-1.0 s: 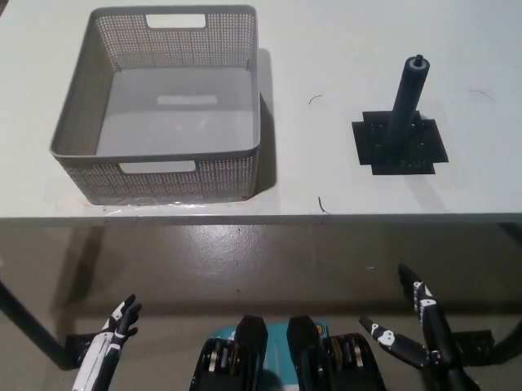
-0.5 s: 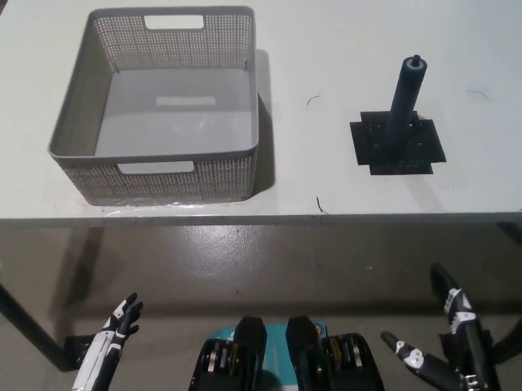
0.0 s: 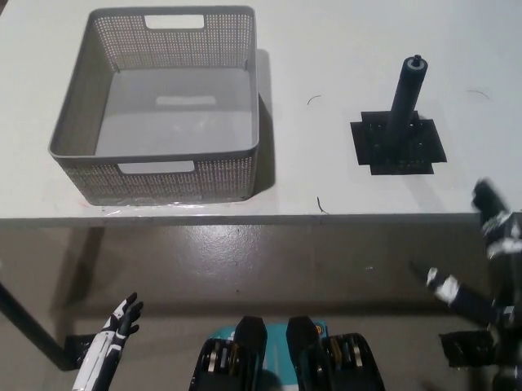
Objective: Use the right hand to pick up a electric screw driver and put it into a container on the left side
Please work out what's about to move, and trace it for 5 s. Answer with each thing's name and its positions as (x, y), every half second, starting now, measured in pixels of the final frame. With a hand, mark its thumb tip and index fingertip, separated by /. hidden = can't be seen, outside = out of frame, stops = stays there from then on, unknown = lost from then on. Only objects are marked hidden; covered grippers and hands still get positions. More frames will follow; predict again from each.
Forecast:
black electric screwdriver: (406, 103) (406, 103) (406, 103) (406, 103) (406, 103) (409, 102) (409, 103) (401, 94) (366, 39) (286, 7) (222, 6)
left robot hand: (135, 294)/(142, 303) (135, 296)/(141, 305) (136, 299)/(142, 309) (136, 300)/(143, 310) (138, 300)/(144, 310) (137, 304)/(144, 314) (139, 302)/(145, 311) stops
right robot hand: (411, 265)/(482, 182) (434, 181)/(506, 120) (416, 150)/(476, 98) (392, 136)/(446, 92) (379, 110)/(426, 84) (387, 84)/(420, 72) (390, 72)/(401, 59) (383, 56)/(387, 43) (344, 10)/(351, 8) outside (179, 0)/(181, 0)

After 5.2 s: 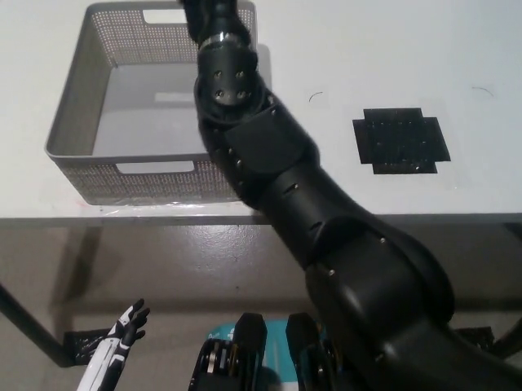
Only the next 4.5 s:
black electric screwdriver: (200, 8) (228, 77) (241, 93) (233, 99) (219, 102) (202, 102) (188, 104) (188, 106) (199, 105) (209, 105)
left robot hand: (143, 300)/(149, 310) (147, 288)/(153, 296) (158, 282)/(163, 292) (166, 280)/(171, 289) (170, 278)/(175, 288) (169, 283)/(174, 293) (161, 291)/(166, 302) (150, 297)/(155, 307) (148, 298)/(153, 308) (145, 301)/(151, 311)
right robot hand: (179, 0)/(181, 0) (195, 46)/(192, 33) (215, 49)/(210, 40) (231, 49)/(225, 40) (270, 34)/(262, 26) (350, 53)/(340, 47) (403, 166)/(391, 162) (403, 244)/(396, 241) (415, 259)/(411, 255) (418, 269)/(409, 267)

